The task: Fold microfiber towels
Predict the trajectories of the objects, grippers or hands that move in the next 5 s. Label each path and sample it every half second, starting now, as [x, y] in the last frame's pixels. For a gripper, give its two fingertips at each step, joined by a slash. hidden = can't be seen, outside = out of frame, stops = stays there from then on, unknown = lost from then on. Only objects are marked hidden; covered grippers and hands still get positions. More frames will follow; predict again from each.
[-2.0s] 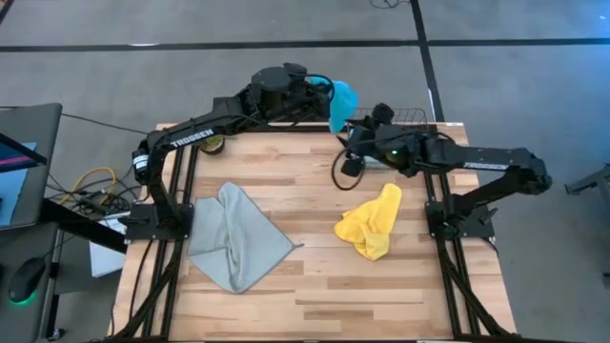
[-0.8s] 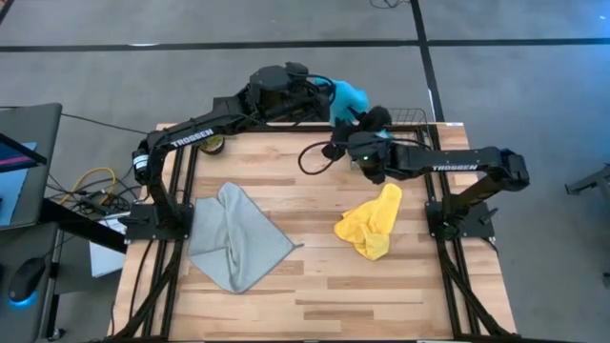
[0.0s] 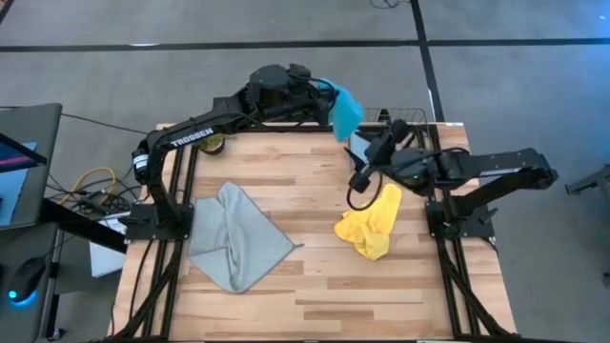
turquoise towel: [344, 109] [347, 113] [350, 113] [353, 113] [352, 116] [351, 118] [355, 122] [368, 125] [379, 126] stops
robot's left gripper: [338, 90]/[338, 90] [341, 95]/[341, 95] [343, 98]/[343, 98] [343, 100]/[343, 100] [343, 100]/[343, 100] [338, 107]/[338, 107] [343, 111]/[343, 111] [360, 120]/[360, 120] [365, 124]/[365, 124] [357, 119]/[357, 119] [359, 122]/[359, 122]
robot's right gripper: [345, 147]/[357, 132] [335, 147]/[348, 133] [336, 137]/[351, 126] [343, 128]/[358, 118] [348, 123]/[354, 119] [367, 116]/[368, 116] [379, 117]/[379, 117] [395, 119]/[395, 119] [403, 120]/[403, 119] [407, 116]/[407, 115] [398, 118]/[398, 118]

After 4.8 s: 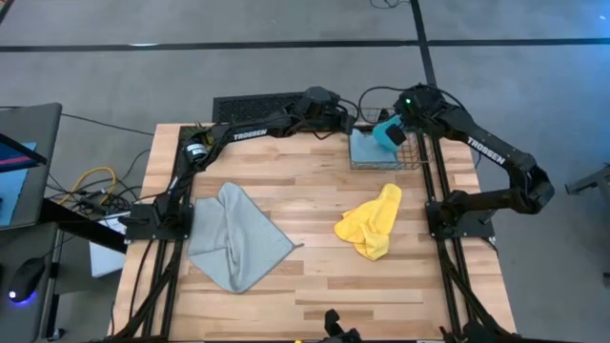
turquoise towel: [387, 132] [371, 123] [365, 122] [364, 127] [367, 132] [369, 133] [369, 136] [369, 138] [368, 140] [372, 143] [376, 146]
robot's left gripper: [357, 120]/[357, 120] [359, 121]/[359, 121] [356, 115]/[356, 115] [355, 114]/[355, 114] [355, 115]/[355, 115] [354, 117]/[354, 117] [355, 117]/[355, 117] [354, 117]/[354, 117] [355, 118]/[355, 118] [354, 117]/[354, 117] [331, 131]/[331, 131]
robot's right gripper: [405, 115]/[405, 115] [387, 104]/[387, 104] [374, 96]/[374, 96] [379, 106]/[380, 106] [386, 126]/[386, 126] [395, 138]/[395, 138] [390, 153]/[390, 152] [389, 159]/[389, 157] [383, 164]/[383, 155] [382, 157]/[382, 145] [367, 147]/[373, 137]

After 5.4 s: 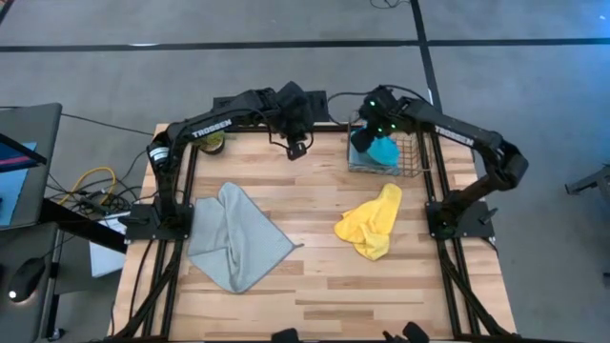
robot's right gripper: [357, 137]/[365, 130] [356, 141]/[365, 134] [357, 146]/[364, 139] [360, 146]/[366, 138] [362, 145]/[368, 138] [359, 143]/[360, 142] [355, 151]/[355, 151] [355, 154]/[356, 151] [354, 157]/[357, 147] [366, 145]/[372, 138] [357, 149]/[362, 142]

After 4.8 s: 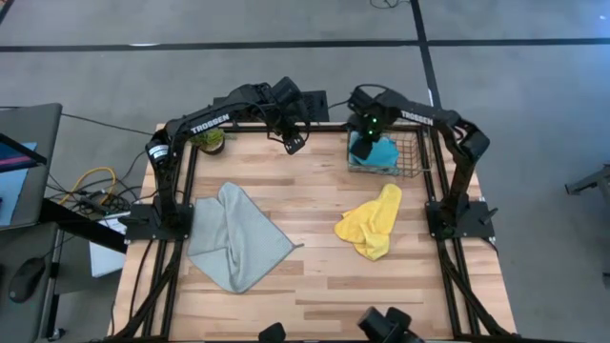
robot's left gripper: [300, 137]/[300, 137] [300, 137]/[300, 137] [299, 138]/[299, 138] [294, 153]/[294, 153] [309, 197]/[309, 197] [312, 205]/[312, 205] [307, 210]/[307, 210] stops
robot's right gripper: [361, 152]/[365, 144] [353, 150]/[358, 142] [360, 135]/[366, 127] [377, 165]/[379, 154] [378, 206]/[381, 195] [372, 220]/[373, 209] [360, 229]/[359, 219] [366, 237]/[365, 228] [362, 228]/[361, 219] [368, 233]/[368, 225] [371, 230]/[371, 229]

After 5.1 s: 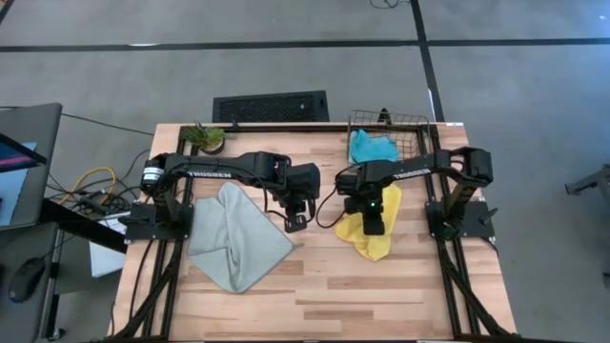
yellow towel: [371, 223] [369, 212] [365, 207] [363, 207] [363, 207] [363, 207] [364, 207] [359, 205] [341, 203] [314, 185] [303, 169]
robot's left gripper: [305, 211]/[305, 211] [293, 203]/[293, 203] [321, 194]/[321, 194] [327, 191]/[327, 196] [339, 191]/[338, 199] [345, 192]/[344, 199] [345, 195]/[345, 196] [330, 183]/[330, 183] [317, 174]/[317, 174] [308, 146]/[308, 146] [304, 133]/[304, 133]
robot's right gripper: [371, 228]/[370, 227] [366, 202]/[366, 202] [370, 193]/[370, 192] [371, 195]/[371, 195] [371, 195]/[371, 195] [372, 196]/[372, 195] [375, 196]/[375, 196] [375, 197]/[375, 196] [373, 199]/[373, 191] [350, 200]/[349, 186] [311, 189]/[312, 175]

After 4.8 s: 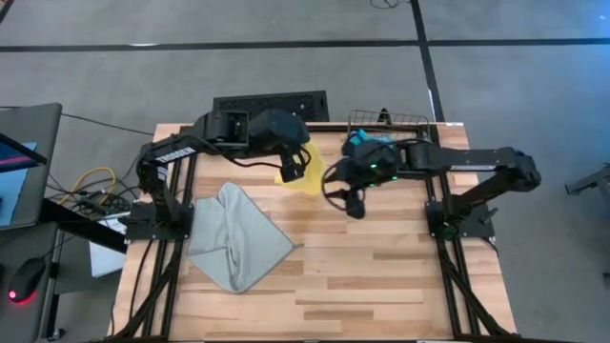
yellow towel: [302, 169] [304, 169] [301, 169] [297, 169] [305, 172] [314, 172] [313, 164] [311, 156] [317, 170] [317, 194] [312, 211]
robot's left gripper: [306, 139]/[306, 139] [303, 132]/[303, 132] [302, 130]/[302, 130] [299, 129]/[299, 129] [279, 139]/[279, 139] [280, 147]/[280, 147] [275, 147]/[275, 147] [266, 130]/[266, 130] [271, 165]/[271, 165] [272, 211]/[272, 211] [270, 236]/[270, 236]
robot's right gripper: [326, 196]/[325, 182] [302, 181]/[305, 167] [296, 188]/[298, 176] [295, 192]/[295, 190] [318, 192]/[318, 192] [351, 161]/[351, 161] [350, 150]/[350, 150] [343, 138]/[343, 137] [350, 166]/[350, 166] [357, 201]/[357, 200] [357, 228]/[357, 228]

